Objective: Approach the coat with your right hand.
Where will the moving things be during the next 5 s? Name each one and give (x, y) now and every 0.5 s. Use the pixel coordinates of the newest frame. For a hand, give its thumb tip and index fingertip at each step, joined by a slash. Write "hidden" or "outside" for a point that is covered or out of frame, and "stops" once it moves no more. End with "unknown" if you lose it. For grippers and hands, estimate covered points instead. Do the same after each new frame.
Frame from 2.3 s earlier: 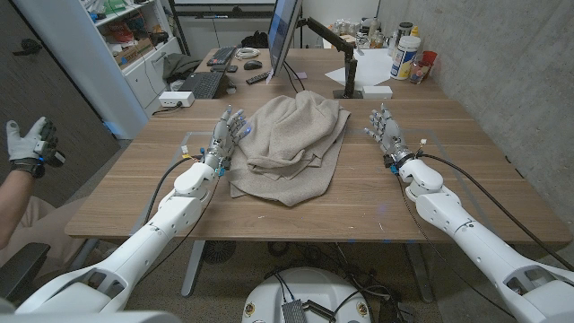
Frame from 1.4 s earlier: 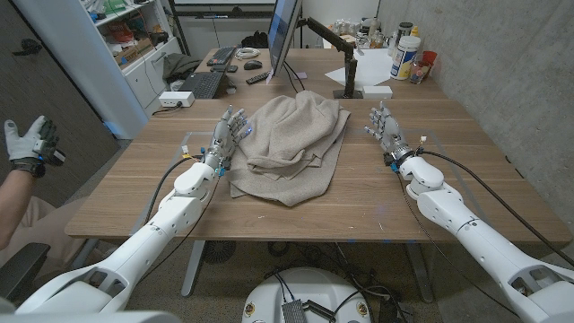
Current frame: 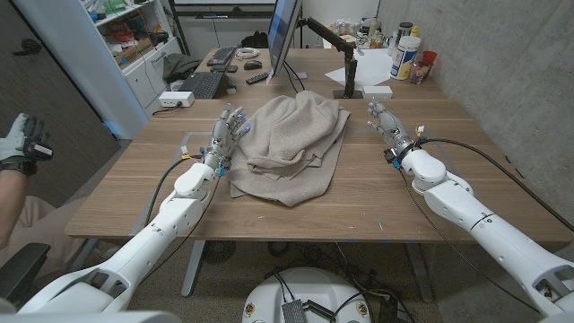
right robot hand: (372, 100)/(370, 104) (364, 99)/(366, 102) (357, 98)/(362, 100) (350, 97)/(356, 97) (342, 98)/(351, 95) (337, 99)/(346, 92) (332, 100)/(343, 91) (326, 102)/(338, 90) (321, 104)/(333, 89) (317, 105)/(329, 88) (312, 106)/(323, 88)
gloved human hand: (0, 138)/(22, 114) (0, 137)/(13, 115) (0, 135)/(4, 116) outside outside outside outside outside outside outside outside

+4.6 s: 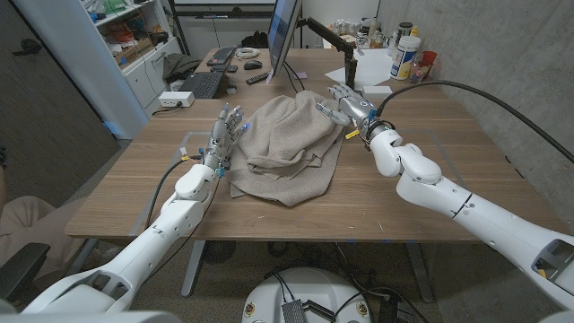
right robot hand: (316, 105)/(328, 88) (311, 106)/(322, 88) (304, 108)/(313, 89) (297, 109)/(304, 90) (292, 111)/(298, 90) (286, 112)/(293, 91) (281, 113)/(287, 91) (276, 113)/(281, 91) (272, 114)/(278, 92) (271, 115)/(276, 94) (269, 117)/(274, 96)

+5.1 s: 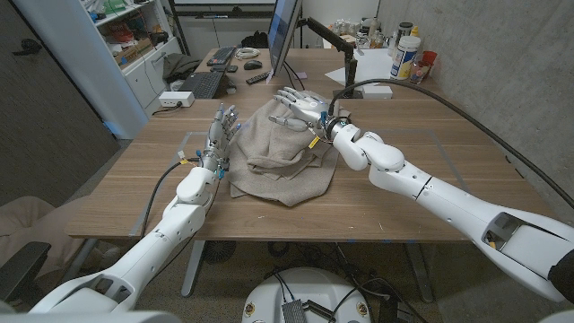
left robot hand: (222, 103)/(234, 106) (221, 104)/(233, 106) (220, 104)/(232, 106) (219, 104)/(231, 105) (218, 103)/(230, 105) (217, 104)/(228, 106) (215, 104)/(227, 105) (213, 104)/(226, 105) (212, 105)/(224, 106) stops
right robot hand: (268, 118)/(274, 96) (266, 119)/(270, 99) (263, 122)/(267, 101) (260, 125)/(265, 103) (258, 126)/(262, 104) (256, 128)/(260, 106) (254, 129)/(257, 108) (252, 130)/(255, 110) stops

